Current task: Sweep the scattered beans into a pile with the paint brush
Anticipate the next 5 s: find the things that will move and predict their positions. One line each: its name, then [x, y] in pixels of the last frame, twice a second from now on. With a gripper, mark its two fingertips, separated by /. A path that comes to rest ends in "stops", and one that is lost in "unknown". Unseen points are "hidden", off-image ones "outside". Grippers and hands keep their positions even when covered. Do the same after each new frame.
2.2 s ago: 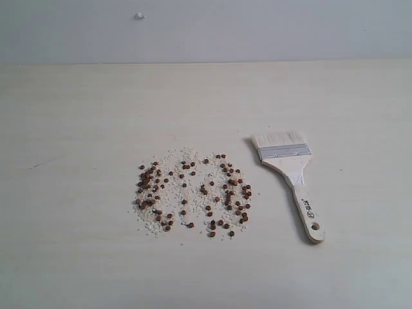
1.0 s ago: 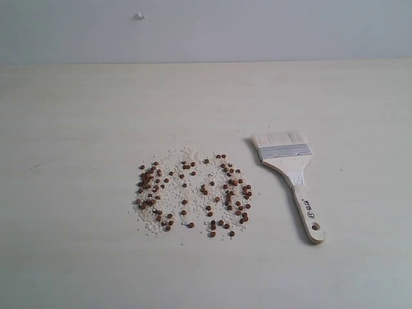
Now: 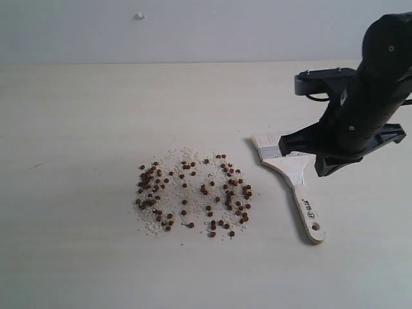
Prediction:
wooden paint brush: [292, 175] [292, 175] [292, 175] [292, 175] [292, 175] [292, 175] [307, 158] [308, 150] [304, 143] [299, 129] [293, 115]
robot's left gripper: outside outside outside outside outside outside outside outside outside outside/[5, 119] [194, 134]/[206, 191]
robot's right gripper: [320, 170]/[320, 170] [287, 183]/[320, 179] [281, 179]/[314, 177] [280, 190]/[313, 188] [275, 185]/[307, 183] [280, 189]/[309, 188] [300, 180]/[320, 176] [326, 183]/[346, 174] [293, 146]/[312, 138] [292, 141]/[311, 134] [287, 128]/[306, 121]

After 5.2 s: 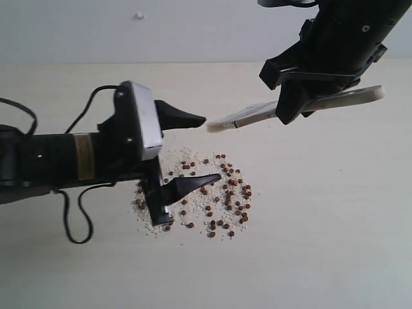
wooden paint brush: [291, 109] [290, 108] [290, 107] [273, 99] [246, 86] [218, 76] [187, 73] [169, 73] [170, 73] [174, 74] [179, 76]
robot's left gripper: [246, 145]/[256, 209] [297, 114]/[308, 184] [301, 128]/[312, 180] [305, 143]/[308, 158] [302, 143]/[306, 156] [250, 105]/[255, 114] [210, 86]/[212, 92] [210, 109]/[211, 115] [210, 110]/[211, 117] [218, 113]/[219, 121] [222, 113]/[223, 121]
robot's right gripper: [278, 118]/[298, 112] [277, 118]/[297, 112] [274, 118]/[293, 112] [274, 120]/[293, 115] [246, 80]/[286, 67] outside [222, 5]/outside [186, 58]/[198, 34] [179, 59]/[190, 36] [174, 65]/[185, 43] [169, 63]/[175, 51]

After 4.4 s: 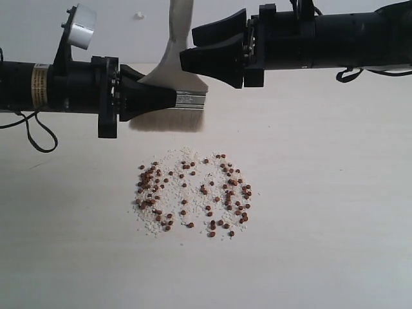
wooden paint brush: [173, 73] [178, 75] [183, 77] [195, 77] [233, 69] [272, 61] [300, 60] [313, 70] [323, 94] [297, 120] [260, 138]
robot's left gripper: [214, 111]/[215, 119] [222, 113]/[223, 121] [226, 115]/[226, 123] [214, 85]/[220, 132] [174, 108]/[174, 109] [65, 54]/[65, 54] outside outside stops
robot's right gripper: [179, 63]/[190, 41] [168, 66]/[176, 49] [171, 61]/[174, 53] [178, 60]/[182, 55] [251, 9]/[259, 5] [275, 10]/[284, 6] [273, 36]/[281, 32] [277, 46]/[287, 39] [312, 86]/[324, 80] [283, 113]/[293, 109] [248, 128]/[257, 125]

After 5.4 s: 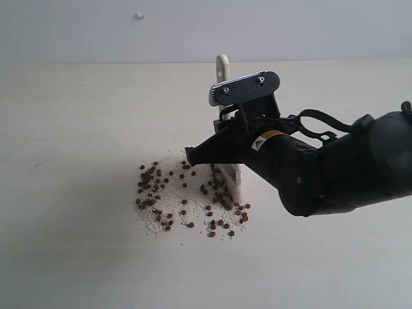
wooden paint brush: [227, 139] [241, 105] [222, 112] [205, 126] [192, 121] [176, 105] [160, 127] [156, 169] [149, 111] [146, 97] [140, 117]
brown beans and white grains: [190, 194] [189, 194] [189, 194] [189, 196] [189, 197] [189, 198] [188, 199] [185, 203] stops
robot's right gripper: [214, 127]/[223, 125] [231, 96]/[241, 93] [221, 94]/[228, 88] [207, 118]/[214, 112] [172, 132]/[178, 124] [163, 101]/[167, 91] [131, 141]/[131, 132] [139, 175]/[138, 165] [135, 117]/[135, 107] [129, 74]/[137, 70] [137, 93]/[147, 94]

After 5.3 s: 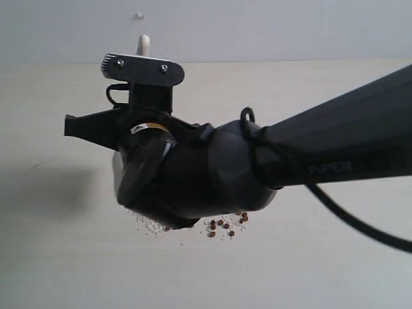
wooden paint brush: [136, 129] [122, 135] [123, 139] [131, 140] [136, 142] [153, 143] [140, 150] [119, 159] [125, 163] [133, 158] [121, 145]
brown beans and white grains: [185, 203] [185, 203] [185, 203] [186, 203] [189, 203] [194, 202] [194, 201] [194, 201] hidden hidden hidden
robot's right gripper: [124, 113]/[134, 113] [123, 126]/[133, 127] [119, 130]/[129, 132] [138, 119]/[148, 119] [132, 117]/[142, 120] [151, 124]/[161, 126] [136, 107]/[147, 108] [90, 140]/[101, 137] [111, 155]/[121, 152] [143, 145]/[153, 142] [120, 135]/[130, 130]

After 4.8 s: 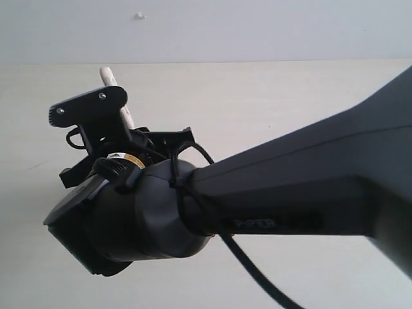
wooden paint brush: [135, 153] [155, 138] [170, 152] [163, 184] [175, 193] [186, 174] [187, 148] [145, 143] [167, 150] [183, 151] [173, 129]
brown beans and white grains: hidden [201, 201] [201, 201] [201, 201] [202, 200] [204, 197] [204, 197] [204, 197] [207, 197] stops
robot's right gripper: [132, 140]/[142, 137] [149, 130]/[159, 124] [171, 140]/[180, 133] [138, 189]/[147, 183] [156, 186]/[164, 179] [182, 157]/[190, 152] [165, 149]/[172, 141] [138, 123]/[146, 124] [149, 151]/[157, 152] [190, 141]/[199, 142] [167, 117]/[176, 119]

